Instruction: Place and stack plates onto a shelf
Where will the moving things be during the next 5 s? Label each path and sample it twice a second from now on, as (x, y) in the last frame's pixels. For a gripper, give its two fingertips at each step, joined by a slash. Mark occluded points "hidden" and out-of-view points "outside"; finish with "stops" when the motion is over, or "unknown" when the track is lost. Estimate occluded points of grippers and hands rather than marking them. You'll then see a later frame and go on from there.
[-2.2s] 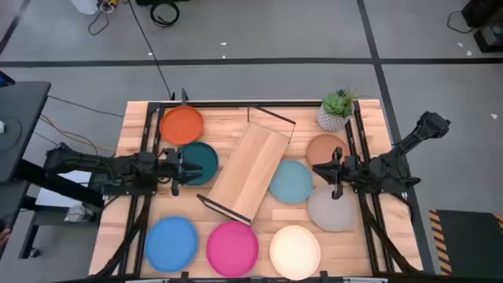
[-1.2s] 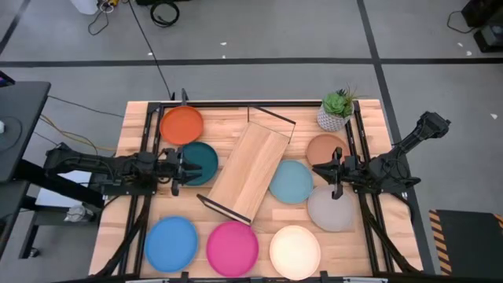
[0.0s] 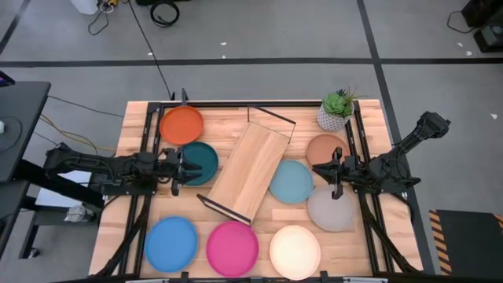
light blue plate: (291, 182) (291, 182) (291, 182) (291, 182) (291, 182) (289, 185) (286, 189) (291, 193) (293, 177) (282, 159) (271, 146)
robot's right gripper: (312, 169)/(312, 167) (320, 156)/(320, 154) (301, 176)/(301, 173) (291, 192)/(290, 187) (288, 204)/(288, 194) (284, 205)/(285, 197) (286, 210)/(286, 210) (292, 216)/(292, 215) (299, 197)/(299, 197) (273, 179)/(273, 178) (268, 164)/(268, 163)

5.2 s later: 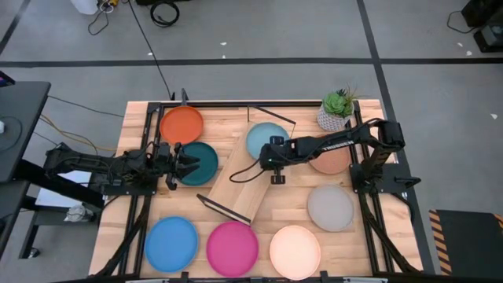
tan plate: (328, 153) (328, 153) (328, 153) (328, 153) (328, 153) (317, 151) (297, 151) (270, 149) (264, 138) stops
robot's right gripper: (267, 164)/(267, 163) (266, 165)/(266, 160) (285, 170)/(286, 162) (307, 170)/(310, 162) (319, 172)/(324, 167) (317, 171)/(317, 170) (295, 174)/(295, 174) (270, 171)/(270, 171) (266, 160)/(266, 159) (269, 165)/(269, 160) (282, 149)/(283, 145)

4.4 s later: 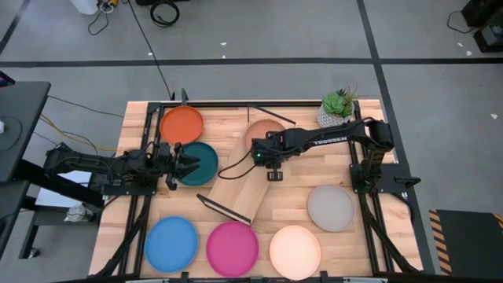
gray plate: (331, 208) (331, 208) (331, 208) (330, 208) (325, 209) (321, 210) stops
robot's right gripper: (268, 164)/(268, 159) (280, 150)/(282, 145) (286, 152)/(287, 147) (290, 159)/(291, 154) (312, 191)/(312, 186) (316, 192)/(316, 188) (315, 191)/(315, 190) (316, 197)/(316, 194) (323, 231)/(321, 225) (326, 238)/(325, 229) (328, 237)/(327, 230)

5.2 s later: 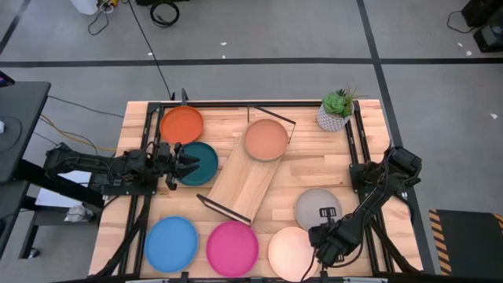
gray plate: (318, 211) (312, 196) (282, 172) (265, 143) stops
robot's left gripper: (201, 160)/(200, 166) (201, 160)/(200, 166) (201, 160)/(200, 166) (201, 160)/(200, 166) (201, 160)/(200, 166) (201, 160)/(200, 166) (201, 160)/(200, 166) (201, 160)/(200, 166) (201, 159)/(200, 165) (200, 156)/(203, 161) (191, 173)/(194, 178)
robot's right gripper: (326, 236)/(326, 234) (324, 218)/(323, 218) (291, 195)/(291, 195) (271, 162)/(271, 162) (273, 162)/(273, 160) (266, 158)/(265, 152) (264, 154)/(264, 148) (259, 157)/(260, 151) (269, 178)/(269, 171) (276, 187)/(276, 180) (277, 187)/(278, 180)

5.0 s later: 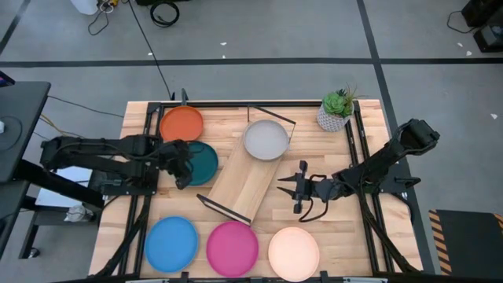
dark teal plate: (195, 164) (195, 164) (195, 164) (195, 164) (195, 164) (196, 165) (194, 163) (210, 163) (235, 179) (239, 187) (238, 189)
robot's left gripper: (191, 173)/(194, 178) (186, 184)/(188, 190) (187, 167)/(191, 173) (198, 147)/(200, 153) (208, 142)/(207, 148) (208, 144)/(207, 147) (204, 143)/(204, 143) (217, 136)/(217, 136) (232, 156)/(232, 157) (229, 164)/(230, 166) (219, 142)/(221, 147)

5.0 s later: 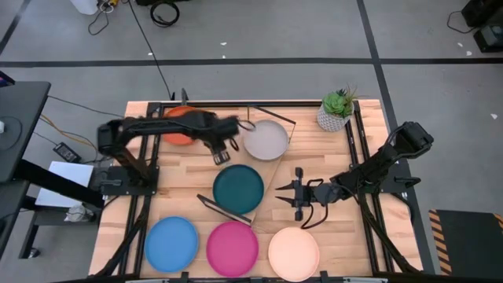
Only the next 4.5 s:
orange plate: (182, 125) (182, 125) (182, 125) (182, 125) (205, 139) (221, 153) (233, 167) (242, 166) (241, 161) (233, 162)
robot's left gripper: (219, 142)/(221, 147) (194, 134)/(198, 137) (195, 132)/(202, 137) (197, 138)/(197, 139) (211, 152)/(211, 152) (209, 184)/(208, 185) (216, 186)/(215, 186) (223, 189)/(223, 190) (229, 189)/(229, 189) (231, 183)/(231, 183)
robot's right gripper: (275, 196)/(275, 190) (275, 195)/(275, 189) (275, 194)/(275, 187) (275, 194)/(275, 187) (275, 192)/(275, 185) (274, 189)/(274, 183) (273, 188)/(274, 181) (272, 187)/(273, 181) (275, 179)/(276, 173) (277, 175)/(280, 169)

